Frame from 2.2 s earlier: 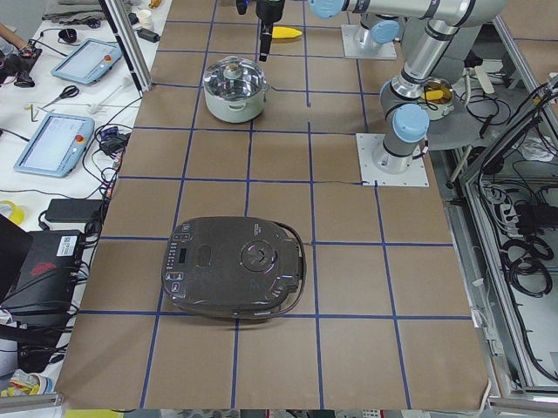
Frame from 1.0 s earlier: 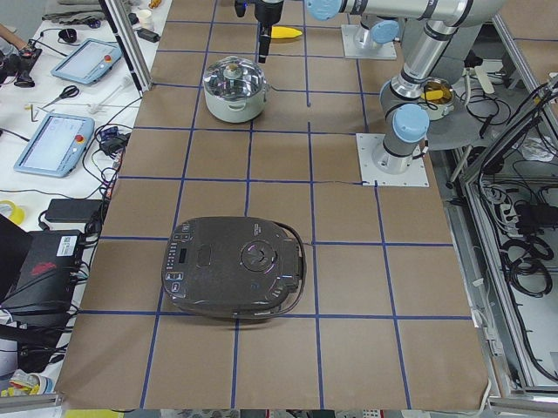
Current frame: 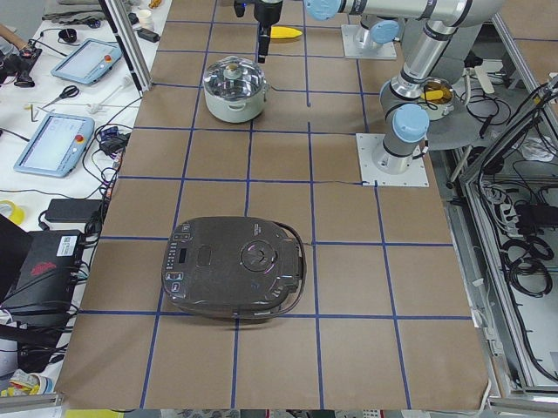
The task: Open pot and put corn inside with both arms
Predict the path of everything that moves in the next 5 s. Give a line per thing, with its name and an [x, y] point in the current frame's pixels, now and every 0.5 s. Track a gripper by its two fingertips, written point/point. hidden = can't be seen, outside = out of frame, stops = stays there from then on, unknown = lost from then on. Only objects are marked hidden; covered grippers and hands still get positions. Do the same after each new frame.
glass pot lid: [234, 77] [234, 77] [234, 77] [234, 77] [234, 77] [233, 77] [233, 76] [232, 75] [231, 84] [229, 110] [226, 136]
robot's left gripper: [261, 64]/[262, 46] [259, 64]/[260, 47] [239, 59]/[240, 41] [227, 67]/[229, 51] [226, 78]/[228, 62] [229, 79]/[231, 65] [231, 81]/[233, 68] [233, 79]/[234, 71] [230, 73]/[232, 65] [224, 98]/[224, 89] [226, 136]/[226, 125]
robot's right gripper: outside outside outside [269, 16]/[270, 4] [277, 38]/[278, 27] [279, 42]/[278, 32] [278, 42]/[278, 36] [264, 30]/[265, 24] [254, 31]/[255, 26] [247, 40]/[248, 36] [234, 61]/[237, 57]

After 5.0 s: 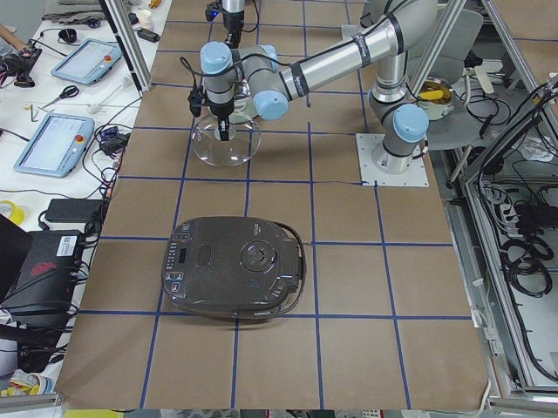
glass pot lid: [226, 138] [230, 152] [235, 166] [237, 173] [239, 178] stops
robot's left gripper: [226, 139]/[226, 128] [229, 154]/[228, 143] [234, 167]/[233, 156] [237, 175]/[237, 164] [239, 178]/[239, 168] [239, 180]/[239, 167] [233, 170]/[234, 150] [225, 104]/[228, 88] [247, 61]/[251, 45] [259, 50]/[259, 33] [259, 52]/[259, 35]
robot's right gripper: [233, 63]/[236, 60] [230, 74]/[231, 70] [233, 83]/[234, 76] [232, 78]/[233, 66] [233, 43]/[235, 31] [251, 12]/[253, 1] [270, 4]/outside [276, 0]/outside outside stops

